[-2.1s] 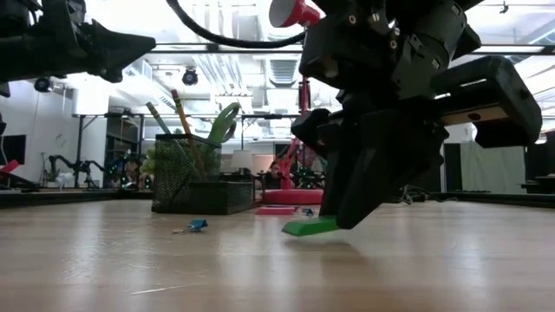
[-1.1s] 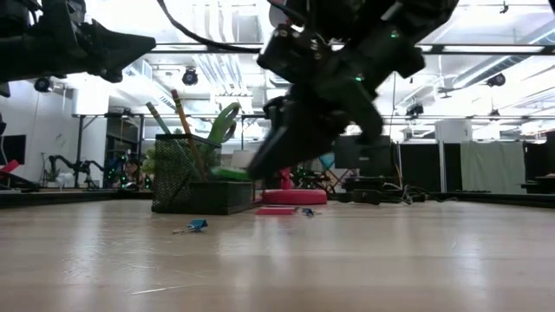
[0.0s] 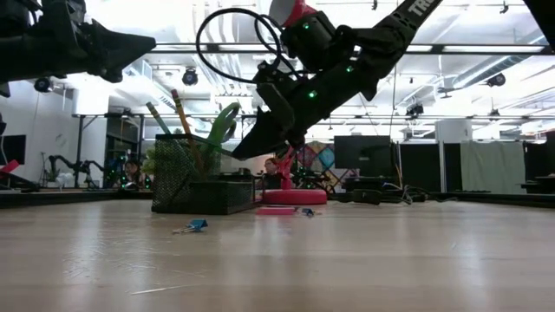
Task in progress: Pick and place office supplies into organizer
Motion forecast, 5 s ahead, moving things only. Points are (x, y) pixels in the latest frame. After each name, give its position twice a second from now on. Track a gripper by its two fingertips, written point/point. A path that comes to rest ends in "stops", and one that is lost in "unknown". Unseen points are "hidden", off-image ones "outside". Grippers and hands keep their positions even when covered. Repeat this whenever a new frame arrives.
green eraser: (227, 153) (227, 154) (230, 165) (229, 173) (226, 187) (225, 195) stops
right gripper: (238, 159)/(232, 154) (239, 160)/(233, 155) (242, 170)/(237, 165) (239, 174)/(234, 170) (237, 173)/(229, 167) (246, 178)/(237, 173) (259, 189)/(253, 184) (271, 200)/(267, 196) (280, 210)/(277, 205) (281, 215)/(279, 209) (284, 215)/(281, 211)

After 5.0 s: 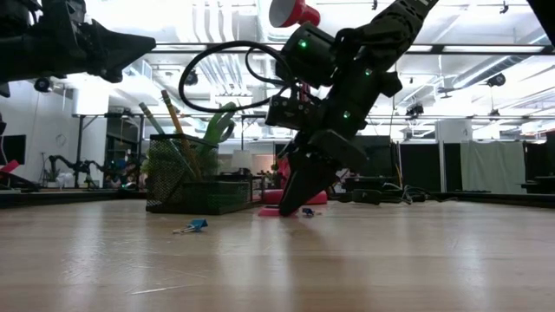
pink eraser: (277, 212) (279, 211) (250, 181) (232, 159) (226, 150) (225, 172) (227, 172) (228, 172) (229, 176) (232, 191) (232, 192)
right gripper: (284, 215)/(281, 211) (284, 214)/(282, 210) (255, 181)/(252, 178) (237, 160)/(233, 156) (231, 152)/(226, 147) (228, 172)/(224, 169) (230, 172)/(225, 168) (230, 172)/(226, 168) (231, 171)/(225, 167) (237, 172)/(228, 168) (255, 188)/(248, 184)

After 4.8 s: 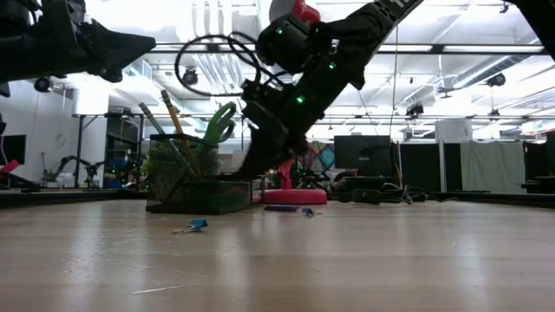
purple eraser: (281, 208) (281, 208) (281, 208) (281, 208) (283, 208) (287, 205) (263, 187) (240, 170) (225, 162) (226, 174) (228, 185)
right gripper: (243, 180)/(235, 176) (274, 200)/(268, 196) (275, 210)/(270, 205) (276, 211)/(272, 207) (281, 210)/(278, 207) (285, 205)/(282, 202) (261, 188)/(257, 184) (237, 170)/(233, 166) (222, 162)/(217, 158) (224, 166)/(216, 161) (230, 166)/(217, 162)

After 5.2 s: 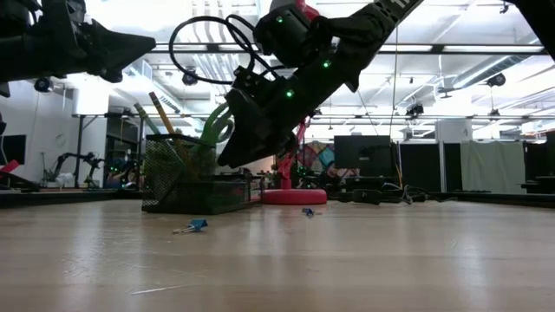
blue binder clip: (309, 212) (309, 212) (309, 212) (309, 212) (309, 212) (309, 212) (308, 212) (305, 209) (292, 197) (243, 162) (212, 147)
right gripper: (232, 167)/(219, 163) (271, 169)/(262, 165) (293, 181)/(283, 174) (308, 193)/(294, 187) (310, 208)/(299, 200) (311, 213)/(300, 206) (311, 215)/(301, 209) (308, 213)/(299, 207) (294, 201)/(287, 197) (244, 166)/(239, 161) (214, 151)/(209, 146)

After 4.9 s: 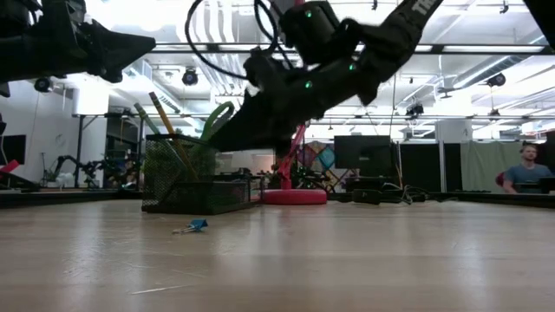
right gripper: (214, 150)/(209, 145) (215, 154)/(209, 149) (216, 157)/(208, 149) (214, 162)/(205, 153) (212, 166)/(201, 158) (213, 173)/(200, 165) (217, 185)/(200, 178) (222, 196)/(200, 191) (208, 200)/(184, 196) (193, 205)/(168, 202) (190, 221)/(166, 216)

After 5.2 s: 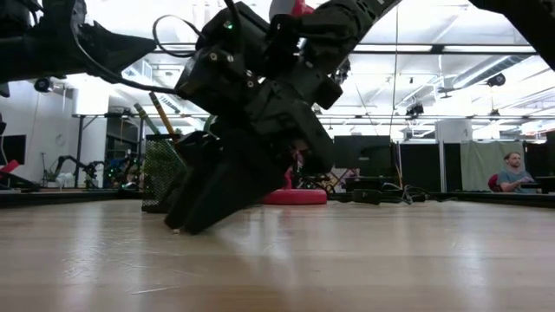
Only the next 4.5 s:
blue binder clip: (193, 226) (193, 226) (191, 226) (199, 224) (199, 193) (203, 160) (201, 167) (201, 182) (204, 205) (204, 205)
right gripper: (191, 232)/(168, 224) (209, 232)/(181, 224) (204, 231)/(185, 224) (209, 227)/(194, 221) (207, 196)/(199, 192) (209, 163)/(204, 160) (208, 170)/(204, 167) (209, 168)/(203, 164) (232, 118)/(227, 112) (331, 55)/(328, 51)

